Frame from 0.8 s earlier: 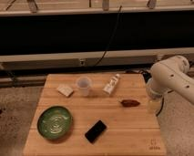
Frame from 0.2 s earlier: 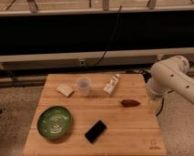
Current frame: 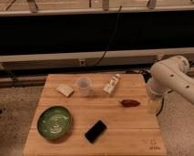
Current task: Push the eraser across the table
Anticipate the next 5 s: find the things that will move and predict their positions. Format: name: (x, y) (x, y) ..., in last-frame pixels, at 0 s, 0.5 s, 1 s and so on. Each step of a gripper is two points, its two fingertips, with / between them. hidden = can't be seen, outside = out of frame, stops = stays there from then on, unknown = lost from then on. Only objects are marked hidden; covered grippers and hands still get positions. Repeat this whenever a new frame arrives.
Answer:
robot's right gripper: (150, 113)/(144, 91) (150, 113)/(144, 91) (147, 115)/(141, 93) (139, 121)/(131, 99) (130, 127)/(122, 105) (129, 131)/(120, 109) (128, 134)/(118, 112) (126, 137)/(116, 115) (121, 134)/(116, 124) (115, 131)/(115, 130) (112, 132)/(111, 130)

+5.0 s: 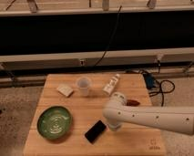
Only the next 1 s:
black rectangular eraser: (95, 131) (92, 132) (89, 133)
robot's right gripper: (112, 132)/(111, 130) (106, 132)/(105, 131) (99, 132)/(98, 131)

